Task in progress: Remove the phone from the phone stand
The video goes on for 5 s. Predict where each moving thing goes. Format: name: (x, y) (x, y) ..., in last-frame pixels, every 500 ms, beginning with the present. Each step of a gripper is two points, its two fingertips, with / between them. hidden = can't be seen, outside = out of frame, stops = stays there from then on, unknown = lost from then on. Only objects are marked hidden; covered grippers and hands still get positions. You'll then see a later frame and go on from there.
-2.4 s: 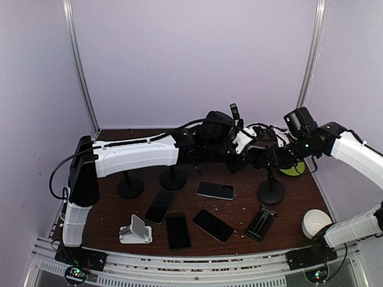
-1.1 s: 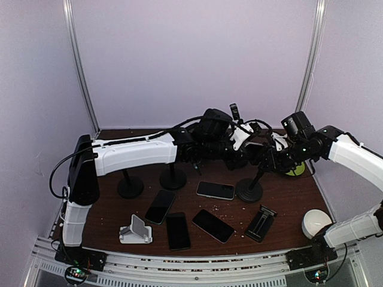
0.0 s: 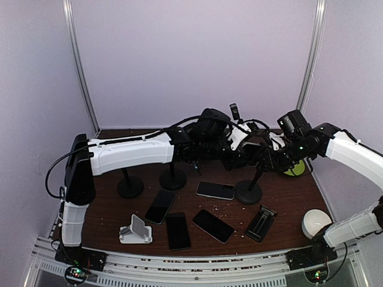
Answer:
black smartphone: (247, 152) (245, 152) (243, 152) (242, 150) stops
tall black phone stand with round base: (253, 178) (251, 177) (249, 177) (248, 176) stops
robot's left gripper: (247, 155)/(248, 156) (245, 154)/(246, 155) (243, 154)/(244, 155) (242, 152)/(242, 154) (240, 152)/(241, 153) (239, 150)/(240, 152) (239, 153)/(240, 154) stops
robot's right gripper: (258, 169)/(265, 168) (257, 168)/(264, 168) (256, 167)/(262, 167) (254, 166)/(262, 165) (251, 161)/(267, 162) (251, 159)/(267, 161) (247, 149)/(261, 152) (246, 153)/(259, 155) (246, 157)/(253, 158) stops

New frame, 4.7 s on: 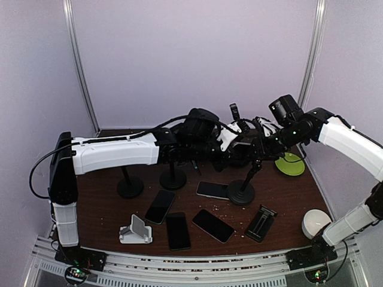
black smartphone: (239, 151) (240, 151) (241, 151) (242, 149) (246, 138) (247, 128) (247, 128) (245, 128) (244, 128) (238, 125) (212, 113)
tall black phone stand with round base: (245, 177) (247, 177) (250, 176) (251, 176) (256, 176) (258, 175) (258, 175) (257, 175) (256, 176) (252, 174) (252, 174)
robot's left gripper: (239, 154)/(240, 156) (239, 154)/(240, 156) (239, 154)/(240, 156) (239, 154)/(240, 155) (237, 138)/(238, 139) (237, 131)/(238, 132) (237, 133)/(238, 134) (237, 133)/(238, 134) (237, 133)/(238, 134) (229, 128)/(230, 129) (210, 111)/(212, 112)
robot's right gripper: (248, 157)/(255, 158) (250, 157)/(258, 157) (252, 157)/(260, 158) (254, 157)/(262, 157) (267, 152)/(275, 152) (270, 151)/(278, 152) (271, 151)/(279, 152) (269, 155)/(282, 155) (266, 157)/(286, 157) (267, 146)/(289, 146) (264, 141)/(286, 142)

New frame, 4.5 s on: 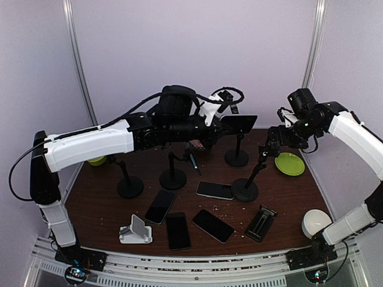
black smartphone: (238, 124) (210, 112) (164, 104) (100, 118) (73, 159) (80, 190) (96, 199) (101, 201) (103, 205) stops
robot's left gripper: (229, 128)/(230, 129) (209, 111)/(210, 112) (157, 107)/(158, 108) (95, 122)/(96, 122) (69, 166)/(71, 166) (84, 195)/(86, 194) (98, 199)/(99, 198) (99, 207)/(102, 203) (95, 216)/(103, 206) (88, 219)/(103, 203) (70, 191)/(89, 177)
robot's right gripper: (267, 145)/(289, 145) (264, 140)/(285, 142) (263, 132)/(283, 134) (264, 121)/(284, 124) (262, 117)/(282, 120) (262, 120)/(282, 123) (264, 123)/(283, 125) (263, 126)/(283, 128) (263, 126)/(283, 128) (263, 126)/(283, 128) (269, 137)/(291, 138)

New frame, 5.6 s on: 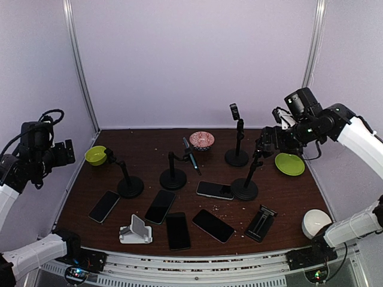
tall black phone stand with round base: (250, 173) (250, 173) (250, 173) (252, 171) (243, 161) stops
robot's left gripper: (46, 151)/(71, 147) (49, 151)/(75, 151) (51, 151)/(76, 151) (51, 152)/(77, 151) (52, 152)/(77, 152) (52, 152)/(77, 152) (53, 151)/(78, 151) (55, 150)/(80, 150) (58, 148)/(82, 149) (93, 148)/(110, 153) (131, 143)/(146, 152)
robot's right gripper: (257, 146)/(281, 149) (252, 146)/(275, 144) (256, 145)/(265, 142) (267, 140)/(274, 138) (283, 133)/(290, 132) (277, 135)/(287, 133) (265, 126)/(282, 126) (252, 129)/(271, 127) (240, 133)/(259, 129) (220, 126)/(240, 121) (201, 157)/(219, 144)

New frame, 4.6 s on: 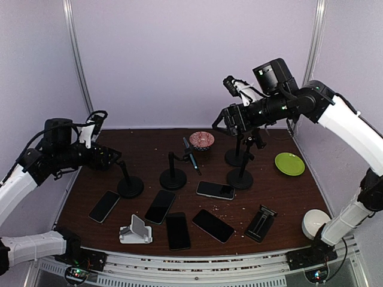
teal smartphone: (192, 156) (192, 156) (192, 156) (192, 156) (194, 155) (196, 153) (198, 158) (201, 167) (203, 170) (206, 173) (209, 173)
black bent-arm phone stand with round base: (175, 171) (175, 171) (175, 171) (175, 171) (176, 171) (178, 170) (179, 173) (182, 176) stops
robot's left gripper: (104, 148)/(121, 154) (138, 144)/(153, 155) (162, 149)/(170, 165) (179, 149)/(184, 164) (187, 151)/(190, 163) (190, 151)/(192, 156) (192, 155)/(194, 160) (196, 164)/(197, 170) (199, 167)/(200, 172) (201, 169)/(202, 175) (204, 172)/(204, 178)
robot's right gripper: (214, 127)/(233, 121) (200, 167)/(217, 152) (193, 144)/(213, 130) (204, 148)/(224, 137) (208, 155)/(228, 145) (208, 156)/(228, 146) (215, 145)/(236, 139) (207, 146)/(227, 142) (198, 147)/(220, 140) (199, 153)/(220, 146) (196, 162)/(214, 156)

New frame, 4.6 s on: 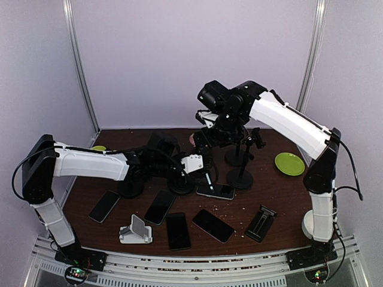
teal smartphone: (207, 174) (210, 173) (213, 171) (216, 170) (216, 169) (214, 166) (213, 160) (212, 157) (212, 155) (212, 153) (213, 151)
black bent-arm phone stand with round base: (184, 178) (185, 178) (185, 179) (186, 179) (186, 179) (185, 178) (184, 175) (183, 173) (183, 171) (184, 169) (185, 167)
robot's left gripper: (202, 170)/(203, 176) (204, 172)/(205, 178) (207, 171)/(208, 177) (208, 181)/(208, 181) (209, 183)/(209, 183) (209, 183)/(209, 184) (209, 184)/(209, 184) (209, 184)/(209, 184) (210, 184)/(210, 184) (208, 184)/(208, 184) (194, 156)/(197, 169)
robot's right gripper: (198, 154)/(219, 147) (197, 162)/(214, 156) (206, 163)/(210, 162) (209, 161)/(211, 160) (208, 160)/(210, 160) (208, 156)/(209, 156) (207, 151)/(209, 151) (207, 148)/(209, 148) (207, 143)/(209, 143) (207, 137)/(209, 136) (208, 139)/(210, 138)

